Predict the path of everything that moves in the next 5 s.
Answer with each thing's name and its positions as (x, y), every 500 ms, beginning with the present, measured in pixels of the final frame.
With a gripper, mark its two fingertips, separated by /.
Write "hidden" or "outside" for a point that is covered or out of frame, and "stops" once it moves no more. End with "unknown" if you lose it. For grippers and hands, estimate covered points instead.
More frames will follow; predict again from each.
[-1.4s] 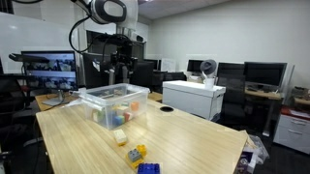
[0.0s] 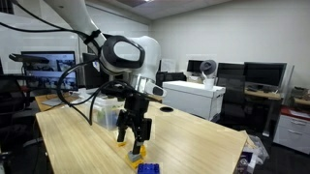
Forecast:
gray and yellow toy brick: (135, 158) (140, 149) (145, 141) (146, 120) (127, 82) (119, 107) (116, 112) stops
gripper: (135, 155)/(121, 144) (138, 162)/(123, 151) (136, 162)/(126, 154) (154, 120)/(144, 117) (129, 85)/(121, 83) (120, 87)/(110, 84) (140, 99)/(127, 94) (149, 138)/(136, 129) (150, 155)/(140, 147) (156, 144)/(152, 141) (154, 152)/(151, 150)

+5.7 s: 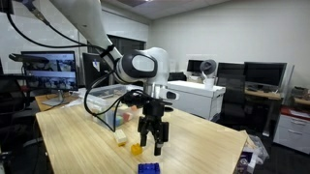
small yellow toy brick: (136, 149) (133, 147) (133, 147) (133, 147) (132, 144) (134, 117) (135, 89) (114, 108) (113, 115) (112, 120) (112, 125)
gripper: (157, 155)/(144, 147) (152, 149)/(139, 141) (146, 143)/(133, 136) (135, 152)/(124, 144) (132, 152)/(127, 148) (136, 148)/(131, 145) (135, 94)/(131, 92) (119, 87)/(112, 84) (140, 110)/(128, 104) (148, 153)/(140, 141) outside/(145, 163)

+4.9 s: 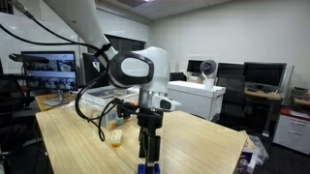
large blue toy brick: (148, 169) (148, 169) (151, 158) (153, 115) (127, 89) (116, 93) (126, 104) hidden hidden hidden hidden
gripper: outside/(143, 159) outside/(149, 168) outside/(149, 169) (159, 114)/(156, 111) (124, 88)/(121, 86) (118, 89)/(111, 86) (130, 93)/(121, 87) (132, 96)/(123, 91) (158, 112)/(148, 105) (165, 141)/(157, 131) outside/(154, 157)

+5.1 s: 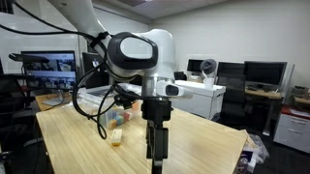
small blue toy brick: hidden hidden hidden hidden hidden hidden (146, 94) (117, 75) (103, 73) hidden hidden
gripper: outside/(151, 160) outside/(145, 168) outside outside outside (164, 168)/(157, 162) (154, 95)/(149, 93) (115, 76)/(110, 74) (109, 78)/(103, 76) (123, 85)/(110, 81) (136, 116)/(121, 111)

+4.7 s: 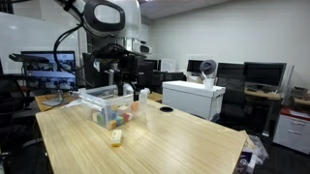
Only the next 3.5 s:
white and yellow toy brick: (116, 138) (116, 138) (116, 138) (116, 138) (116, 138) (116, 138) (119, 129) (120, 96)
gripper: (135, 100)/(121, 95) (131, 126)/(115, 120) (129, 126)/(110, 122) (122, 134)/(102, 130) (125, 141)/(105, 137) (126, 142)/(110, 140) (125, 138)/(117, 138) (132, 94)/(126, 93)

